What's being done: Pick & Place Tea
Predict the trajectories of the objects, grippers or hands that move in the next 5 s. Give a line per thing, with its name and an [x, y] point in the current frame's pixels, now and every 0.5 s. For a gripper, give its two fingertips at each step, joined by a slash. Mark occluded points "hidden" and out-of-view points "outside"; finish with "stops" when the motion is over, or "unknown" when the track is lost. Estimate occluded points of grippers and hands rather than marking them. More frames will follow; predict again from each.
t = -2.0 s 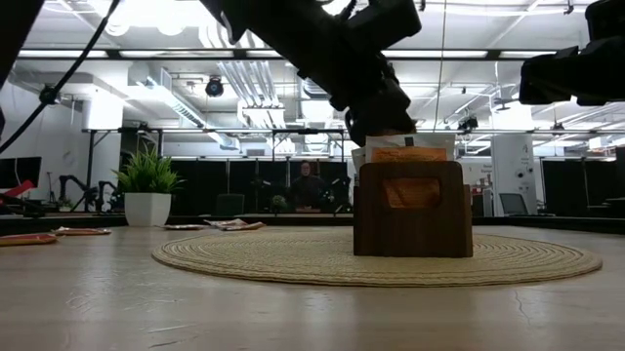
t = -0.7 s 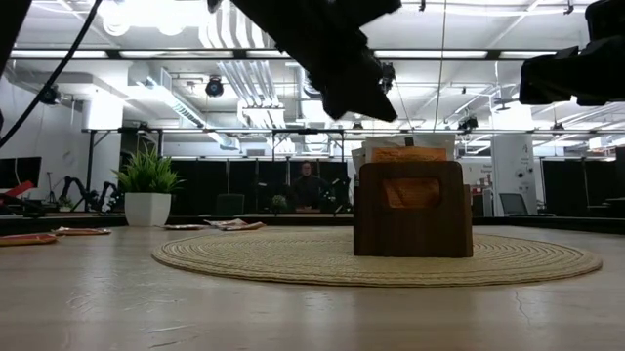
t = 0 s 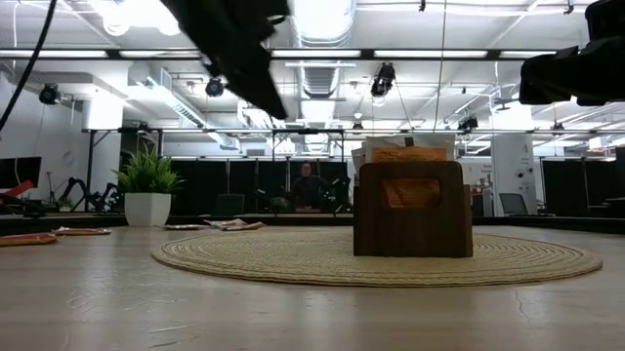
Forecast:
orange tea packet: [23, 239] [23, 239] [23, 239] [23, 239] [23, 239] [39, 234] [101, 206] [206, 152] [284, 137] [353, 132] [406, 116]
robot's left gripper: [284, 107]/[290, 109] [197, 119]/[200, 113] [123, 156]/[125, 152] [62, 192]/[69, 189] [61, 211]/[69, 209] [36, 246]/[38, 246] [116, 200]/[116, 200] [214, 128]/[214, 128] [273, 134]/[273, 134] [345, 121]/[345, 121] [376, 109]/[376, 109]

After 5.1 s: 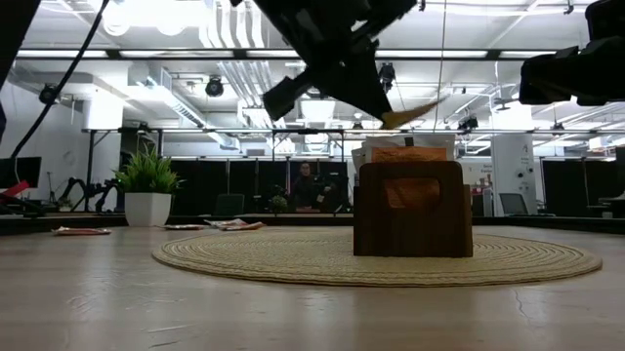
orange tea packet: [81, 231] [81, 231] [81, 231] [81, 231] [81, 231] [81, 231] [81, 231] [81, 231] [81, 231] [81, 231] [93, 227]
wooden tea caddy: [412, 209] [412, 209] [412, 209] [388, 209] [364, 209] [353, 209] [351, 209] stops
round woven placemat: [377, 255] [377, 255] [377, 255] [345, 253] [313, 251] [299, 251] [295, 252] stops
robot's left gripper: [380, 111]/[380, 111] [385, 153]/[385, 153] [374, 179]/[374, 179] [342, 199]/[342, 199] [332, 203]/[332, 203] [338, 199]/[336, 200] [336, 162]/[318, 177] [294, 101]/[290, 112] [188, 145]/[197, 147] [105, 180]/[114, 185] [94, 201]/[103, 206]

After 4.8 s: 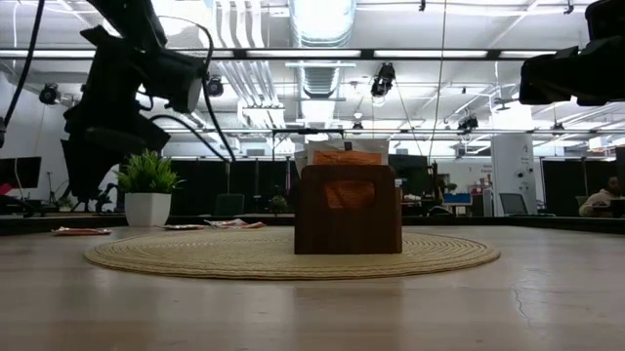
orange tea packet: [81, 231] [111, 220] [140, 209] [179, 197] [251, 182] [295, 174] hidden hidden hidden hidden hidden
robot's left gripper: [92, 190]/[101, 196] [85, 223]/[97, 228] [92, 226]/[93, 227] [181, 183]/[181, 183] [271, 153]/[271, 153] [308, 165]/[308, 165] [327, 177]/[327, 177] [329, 175]/[325, 179] [333, 161]/[323, 173] [333, 140]/[322, 150] [316, 144]/[312, 151]

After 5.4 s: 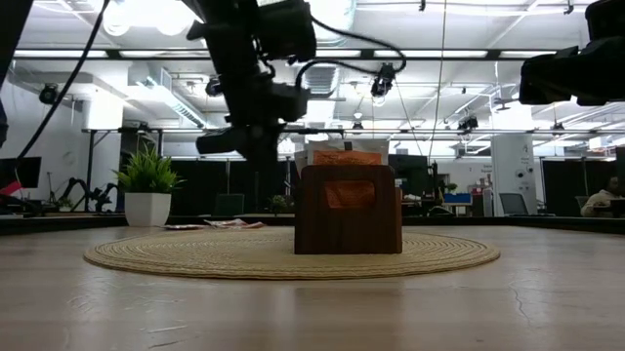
robot's left gripper: [276, 162]/[273, 165] [241, 155]/[240, 158] [216, 153]/[217, 155] [201, 159]/[202, 161] [169, 181]/[170, 184] [171, 183]/[172, 186] [168, 185]/[170, 187] [177, 199]/[180, 199] [168, 190]/[181, 196] [182, 161]/[196, 166] [212, 153]/[230, 156]

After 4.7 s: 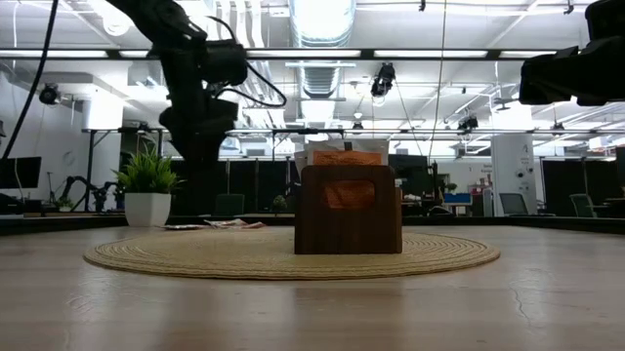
orange tea packet: [185, 227] [185, 227] [185, 227] [182, 226] [180, 224] [181, 219] [205, 195] [256, 164] [293, 143] [321, 128] hidden
robot's left gripper: [196, 159]/[212, 164] [205, 157]/[227, 157] [188, 179]/[213, 183] [185, 199]/[210, 204] [190, 215]/[208, 221] [186, 214]/[186, 214] [202, 186]/[202, 186] [246, 152]/[246, 152] [278, 135]/[278, 135] [313, 139]/[313, 139] [329, 170]/[329, 170]

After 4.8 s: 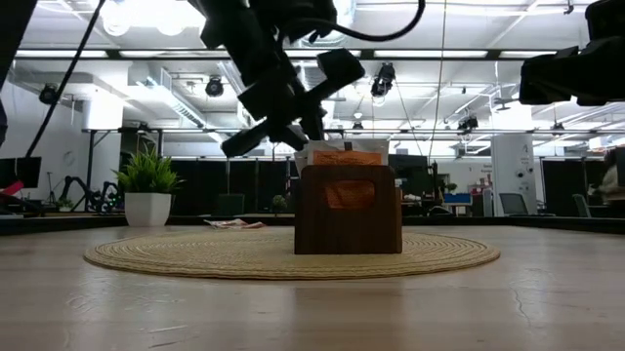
robot's left gripper: [328, 160]/[327, 160] [329, 184]/[329, 184] [331, 181]/[324, 185] [342, 172]/[315, 188] [327, 156]/[298, 172] [309, 92]/[292, 113] [259, 82]/[262, 92] [227, 133]/[238, 134] [235, 156]/[228, 163] [262, 170]/[247, 178] [269, 191]/[253, 196]

